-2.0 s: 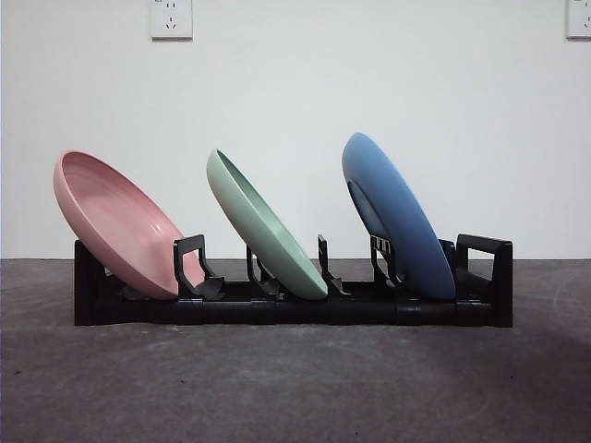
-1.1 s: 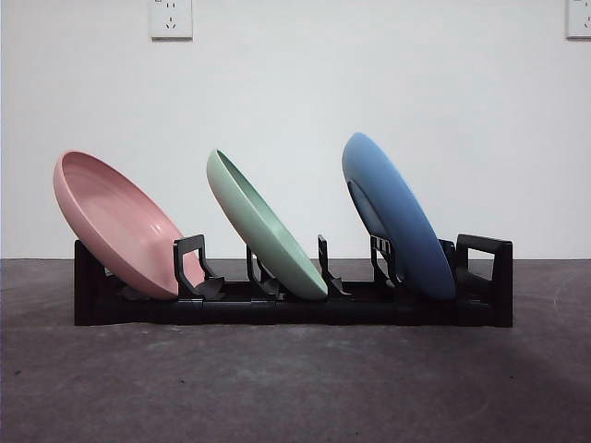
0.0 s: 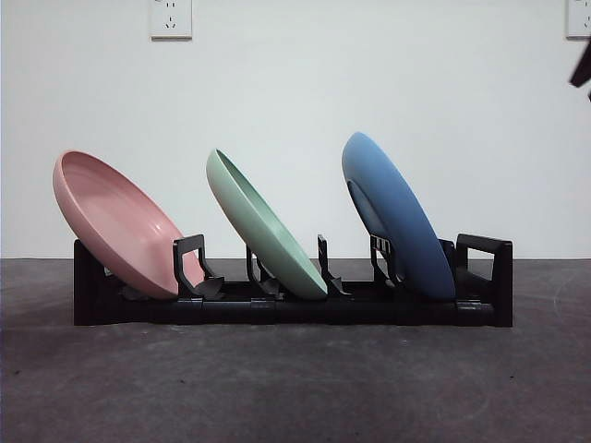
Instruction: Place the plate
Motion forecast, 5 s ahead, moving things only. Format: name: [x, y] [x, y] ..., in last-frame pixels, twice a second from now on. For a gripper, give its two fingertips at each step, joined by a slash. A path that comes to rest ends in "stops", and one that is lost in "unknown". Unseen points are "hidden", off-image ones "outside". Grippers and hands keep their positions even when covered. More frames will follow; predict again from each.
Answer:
blue plate: [399, 216] [399, 216] [399, 216] [397, 215] [394, 192] [385, 88] [364, 30] [360, 125] [259, 326] [261, 374] [260, 374]
right gripper: [573, 85]/[589, 101] [453, 54]/[496, 90] [356, 117]/[398, 137] [344, 151]/[365, 149] [347, 129]/[362, 123] [348, 31]/[364, 25] outside [338, 78]/[356, 66] [268, 380]/[290, 365] [279, 427]/[328, 423] [267, 303]/[337, 288]

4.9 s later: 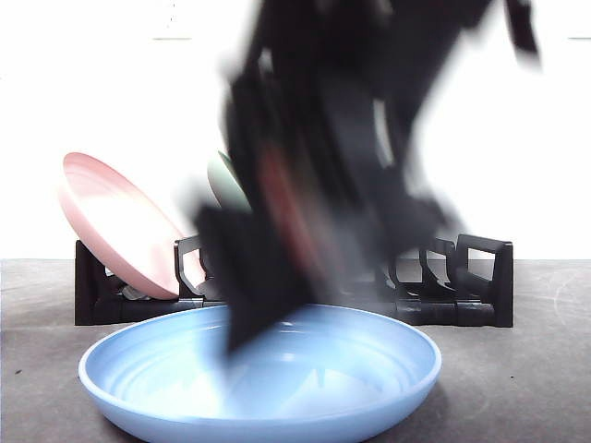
pink plate: [127, 225] [127, 225] [127, 225] [127, 225] [125, 224] [117, 209] [101, 177] [78, 142] [65, 173] [73, 178] [126, 283]
left gripper: outside [0, 79]/[6, 79] [1, 85]/[27, 85] [34, 143]/[67, 142] [57, 174]/[84, 174] [54, 157]/[68, 159] [44, 138]/[58, 141] outside outside outside outside
right gripper: [227, 355]/[309, 337] [420, 104]/[445, 101] [490, 73]/[526, 95] [493, 74]/[528, 96] [495, 75]/[529, 96] stops

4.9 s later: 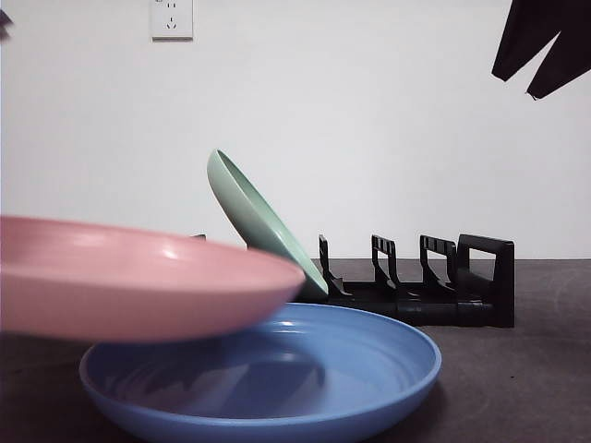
blue plate: [260, 374] [260, 374] [259, 374] [241, 376] [231, 377] stops
pink plate: [115, 278] [202, 322] [259, 354] [238, 355] [225, 357] stops
green plate: [265, 225] [265, 225] [265, 225] [265, 225] [265, 225] [265, 225] [265, 225] [265, 225] [265, 225] [265, 225] [256, 203]
left gripper: outside [49, 300]/[72, 301] [99, 343]/[126, 343] [83, 332]/[146, 322] [71, 326]/[160, 304] [50, 334]/[146, 300] [9, 281]/[100, 251] outside outside outside outside
right gripper: [498, 78]/[533, 98] [498, 78]/[533, 98] [504, 81]/[539, 101] [504, 81]/[539, 101] [504, 81]/[539, 101] [504, 81]/[539, 101] [503, 80]/[538, 100] [386, 91]/[422, 113] [204, 88]/[244, 113] [188, 156]/[227, 165] [192, 139]/[215, 140]

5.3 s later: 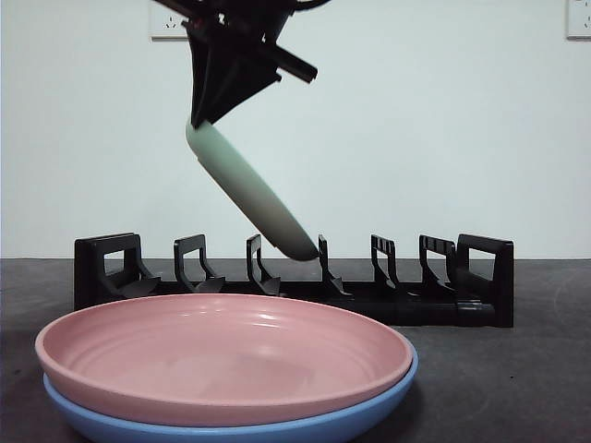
green plate: [250, 189] [243, 146] [235, 104] [263, 71] [243, 194] [202, 318] [213, 341] [226, 344] stops
right gripper: [195, 128]/[208, 125] [181, 79]/[195, 74] [163, 33]/[180, 27] outside [216, 182]/[230, 170] [187, 347]/[204, 327] [112, 250]/[170, 234] [148, 102]/[227, 97] [408, 61]/[436, 67] [459, 69]/[466, 72] [457, 66]/[464, 70]

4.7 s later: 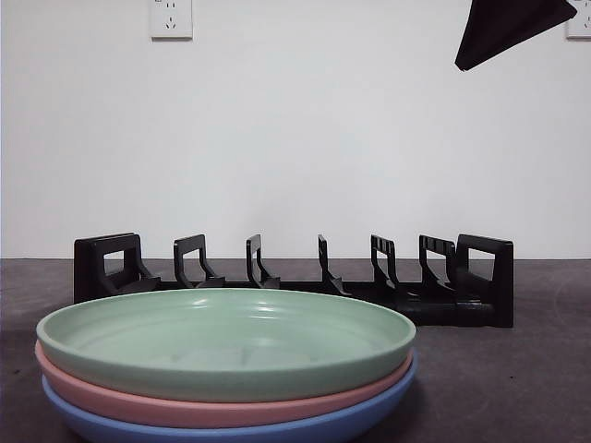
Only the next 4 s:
right gripper: [458, 66]/[464, 70] [457, 66]/[464, 70] [457, 66]/[464, 70] [464, 66]/[470, 69] [537, 53]/[543, 57] outside outside outside outside

